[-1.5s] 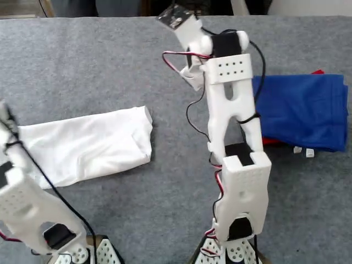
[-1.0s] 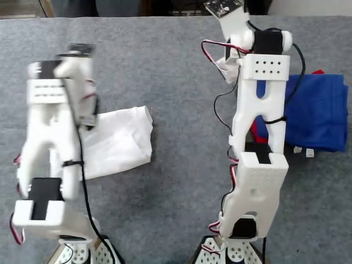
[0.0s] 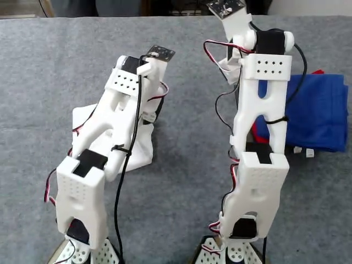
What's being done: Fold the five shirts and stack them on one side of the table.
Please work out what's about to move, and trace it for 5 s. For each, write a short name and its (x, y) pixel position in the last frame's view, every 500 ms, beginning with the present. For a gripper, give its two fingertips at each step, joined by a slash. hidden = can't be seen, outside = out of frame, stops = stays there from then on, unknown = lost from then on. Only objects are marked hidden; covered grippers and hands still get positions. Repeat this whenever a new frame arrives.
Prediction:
left gripper: (146, 123)/(150, 124) (96, 127)/(102, 126) (45, 131)/(53, 127) (23, 139)/(32, 134) (20, 150)/(29, 144) (18, 156)/(27, 150) (18, 156)/(27, 150) (18, 156)/(27, 150) (20, 153)/(30, 148) (35, 141)/(45, 135) (72, 127)/(84, 121)
right gripper: (232, 84)/(239, 82) (193, 103)/(200, 99) (153, 121)/(161, 116) (136, 130)/(143, 125) (133, 132)/(140, 127) (145, 142)/(152, 137) (155, 146)/(162, 141) (146, 138)/(153, 133) (159, 148)/(167, 143) (158, 123)/(167, 118) (139, 114)/(148, 108)

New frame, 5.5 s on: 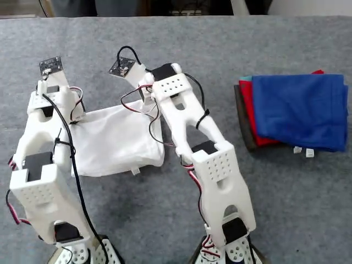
white shirt: (115, 139) (115, 139) (115, 139) (115, 139) (115, 139) (114, 139) (118, 136) (151, 116) (227, 88) (291, 92) (299, 100)
left gripper: (73, 123)/(77, 122) (72, 123)/(80, 120) (72, 122)/(83, 118) (40, 120)/(54, 114) (12, 147)/(24, 141) (10, 153)/(22, 147) (10, 153)/(22, 147) (10, 153)/(22, 147) (16, 151)/(27, 145) (45, 141)/(56, 137) (78, 139)/(90, 137)
right gripper: (148, 111)/(153, 107) (156, 104)/(162, 101) (164, 98)/(172, 94) (162, 103)/(172, 99) (139, 141)/(159, 132) (132, 151)/(148, 141) (139, 143)/(146, 137) (180, 113)/(187, 109) (257, 91)/(263, 90) (327, 99)/(333, 101) (338, 106)/(344, 109)

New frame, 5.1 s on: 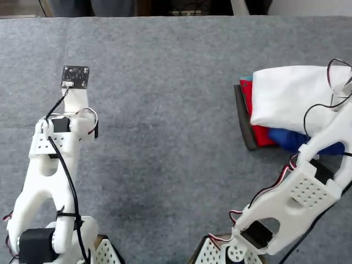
left gripper: (84, 138)/(96, 137) (85, 150)/(97, 151) (85, 169)/(97, 170) (86, 184)/(98, 185) (87, 193)/(98, 193) (87, 199)/(98, 200) stops
right gripper: (340, 107)/(346, 111) (333, 100)/(346, 105) (270, 139)/(282, 141) (232, 179)/(243, 179) (221, 195)/(231, 193) (217, 197)/(228, 196) stops

